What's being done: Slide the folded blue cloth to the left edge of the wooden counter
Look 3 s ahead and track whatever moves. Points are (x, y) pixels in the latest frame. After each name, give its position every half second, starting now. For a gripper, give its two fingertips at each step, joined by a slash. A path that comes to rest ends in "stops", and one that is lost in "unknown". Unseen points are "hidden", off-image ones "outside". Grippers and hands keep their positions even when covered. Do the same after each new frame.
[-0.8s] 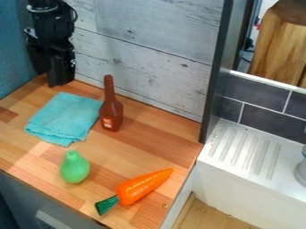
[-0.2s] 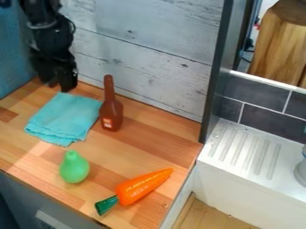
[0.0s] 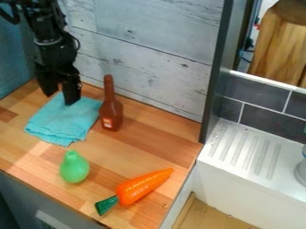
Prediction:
folded blue cloth: (64, 119) (63, 119) (53, 123) (27, 131) (2, 139) (9, 138) (17, 137)
black robot gripper: (49, 96)/(70, 105) (47, 106)/(69, 114) (39, 115)/(57, 124) (19, 125)/(29, 133) (0, 134)/(1, 142) (0, 129)/(8, 137) (0, 123)/(14, 131)

